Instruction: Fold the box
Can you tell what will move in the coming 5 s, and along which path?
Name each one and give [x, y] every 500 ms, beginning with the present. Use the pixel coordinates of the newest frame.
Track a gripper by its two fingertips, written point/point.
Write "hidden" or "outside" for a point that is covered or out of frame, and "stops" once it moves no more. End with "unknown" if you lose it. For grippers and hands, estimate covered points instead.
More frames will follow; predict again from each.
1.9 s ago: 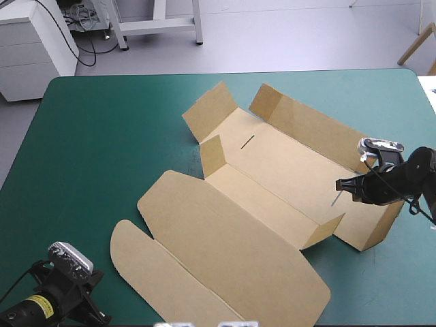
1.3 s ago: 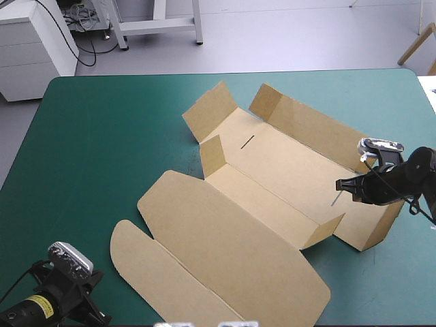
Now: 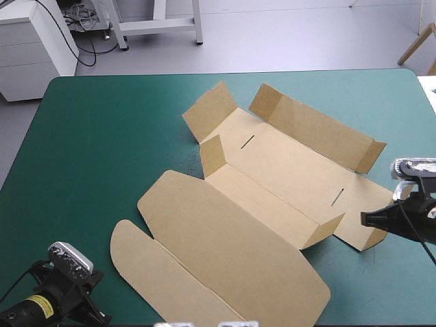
right gripper: [384, 222]/[385, 217] [380, 234]/[381, 228] [377, 246]/[378, 239] [373, 254]/[374, 248] [366, 253]/[368, 246] [360, 251]/[362, 244] [355, 251]/[360, 241] [350, 251]/[366, 237] [330, 227]/[356, 241] [320, 222]/[342, 237] [315, 222]/[335, 236]

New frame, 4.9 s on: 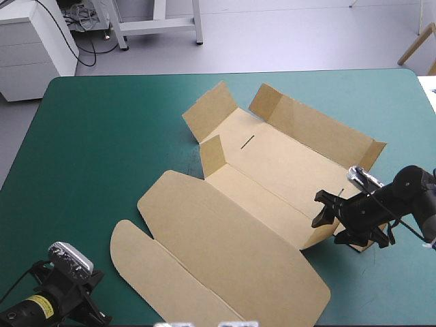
brown cardboard box: [259, 206] [261, 207] [263, 208] [256, 193] [237, 193] [215, 200] [197, 212] [195, 216] [193, 221] [190, 223] [190, 223]
left gripper: [90, 282]/[95, 287] [90, 282]/[95, 287] [90, 281]/[95, 287] [90, 281]/[95, 287] [90, 282]/[95, 288] [89, 284]/[95, 289] [88, 284]/[94, 289] [87, 283]/[93, 288] [87, 279]/[93, 285] [90, 270]/[95, 275] [87, 266]/[92, 272]
right gripper: [313, 225]/[334, 241] [322, 212]/[336, 221] [331, 198]/[337, 201] [311, 160]/[315, 161] [268, 144]/[271, 143] [225, 141]/[226, 137] [201, 153]/[201, 149] [196, 158]/[197, 154] [194, 164]/[195, 160] [190, 168]/[191, 162] [190, 165]/[192, 150]

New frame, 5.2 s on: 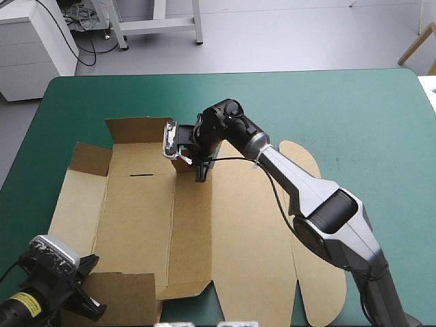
left gripper: [85, 266]/[91, 272] [75, 245]/[79, 250] [91, 234]/[95, 238] [100, 203]/[104, 207] [45, 171]/[48, 176] [6, 181]/[9, 187] [17, 200]/[17, 207] [38, 220]/[35, 227] [59, 240]/[53, 247] [77, 245]/[68, 252] [88, 247]/[79, 253]
right gripper: [190, 163]/[192, 145] [264, 131]/[272, 117] [362, 154]/[374, 148] [385, 230]/[398, 226] [384, 249]/[396, 244] stops

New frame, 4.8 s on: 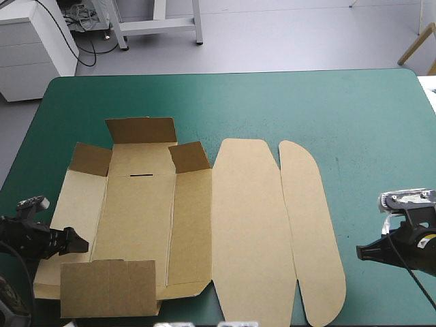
brown cardboard box: [190, 223] [191, 223] [193, 222] [200, 216] [207, 210] [233, 215] [249, 226] [254, 231] stops
left gripper: [89, 247]/[78, 255] [88, 245]/[81, 251] [84, 245]/[81, 247] [102, 198]/[99, 197] [120, 150]/[117, 147] [171, 134]/[170, 129] [207, 143]/[207, 138] [222, 151]/[222, 146] [227, 154]/[227, 148] stops
right gripper: [381, 249]/[394, 245] [381, 249]/[393, 245] [381, 248]/[393, 244] [380, 248]/[393, 244] [380, 249]/[392, 245] [380, 250]/[392, 246] [380, 251]/[392, 247] [380, 251]/[392, 247] [380, 251]/[392, 247] [376, 252]/[386, 243] [370, 255]/[375, 237]

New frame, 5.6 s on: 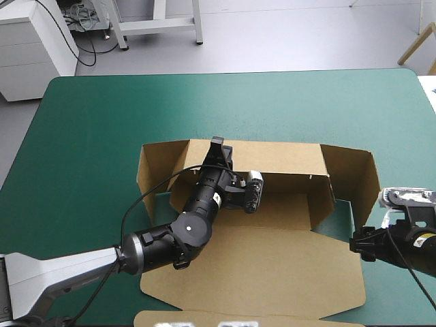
brown cardboard box: [255, 231] [255, 231] [255, 231] [255, 231] [252, 231] [248, 231] [245, 231] stops
right gripper: [362, 258]/[363, 230] [362, 202]/[363, 175] [356, 155]/[360, 129] [339, 139]/[349, 118] [340, 161]/[348, 139] [324, 193]/[333, 178] [323, 206]/[322, 198] [322, 214]/[319, 208] [311, 209]/[309, 202] [307, 205]/[305, 198] [302, 207]/[310, 209]

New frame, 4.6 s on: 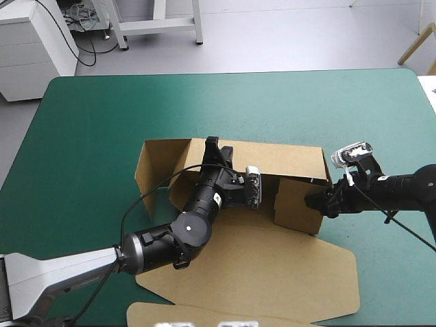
brown cardboard box: [245, 231] [245, 231] [247, 229] [248, 227] [249, 227] [246, 229] [245, 228] [249, 226] [252, 222] [253, 213] [253, 205]
left gripper: [229, 155]/[229, 150] [228, 155]/[228, 149] [227, 155]/[227, 149] [224, 155]/[224, 148] [223, 160]/[223, 149] [238, 174]/[240, 153] [246, 186]/[251, 157] [234, 182]/[243, 158] [205, 151]/[218, 131] [155, 137]/[143, 117] [105, 141]/[82, 130]
right gripper: [307, 205]/[305, 198] [301, 207]/[311, 212] [307, 197]/[322, 199] [306, 192]/[317, 189] [302, 186]/[309, 183] [300, 185]/[306, 182] [300, 179]/[306, 177] [302, 167]/[309, 166] [301, 157]/[307, 155] [295, 147]/[301, 145] [292, 142]/[297, 141]

